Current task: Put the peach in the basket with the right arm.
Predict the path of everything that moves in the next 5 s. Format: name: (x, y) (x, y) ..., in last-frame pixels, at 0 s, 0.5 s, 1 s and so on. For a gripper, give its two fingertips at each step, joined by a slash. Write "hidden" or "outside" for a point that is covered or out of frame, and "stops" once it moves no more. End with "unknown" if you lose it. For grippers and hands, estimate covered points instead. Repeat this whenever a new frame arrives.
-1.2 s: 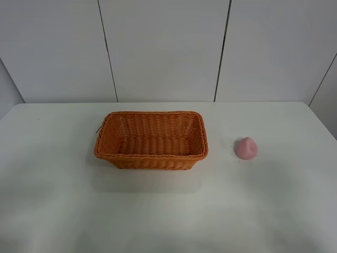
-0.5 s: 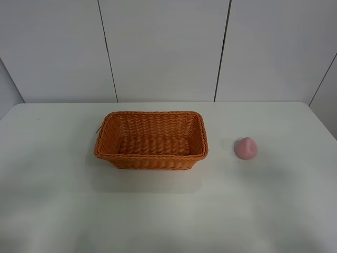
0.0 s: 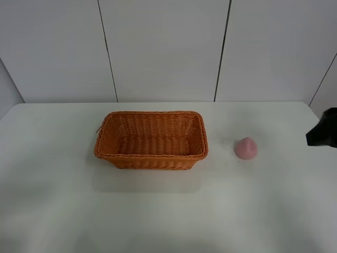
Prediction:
pink peach: (246, 148) (246, 148) (246, 148) (246, 148) (246, 148) (246, 148) (246, 148) (250, 132) (242, 110) (206, 116) (170, 122)
black robot gripper: (308, 145)/(336, 145) (268, 129)/(308, 129) (253, 125)/(288, 125) (245, 124)/(279, 123) (239, 130)/(272, 127) (235, 143)/(266, 141) (237, 151)/(258, 147) (249, 135)/(257, 128) (240, 113)/(248, 106) (205, 119)/(211, 111) (169, 125)/(173, 117)

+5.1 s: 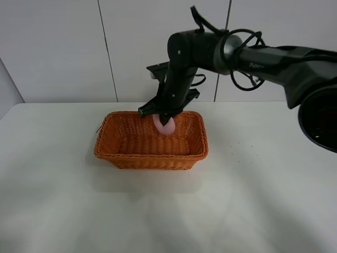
pink peach: (164, 123) (162, 139) (162, 143) stops
black robot gripper: (163, 125)/(167, 118) (151, 131)/(169, 122) (141, 107)/(172, 96) (159, 88)/(191, 80) (209, 79)/(241, 75) (248, 74)/(282, 73) (273, 98)/(308, 98) (303, 135)/(336, 135) outside outside outside

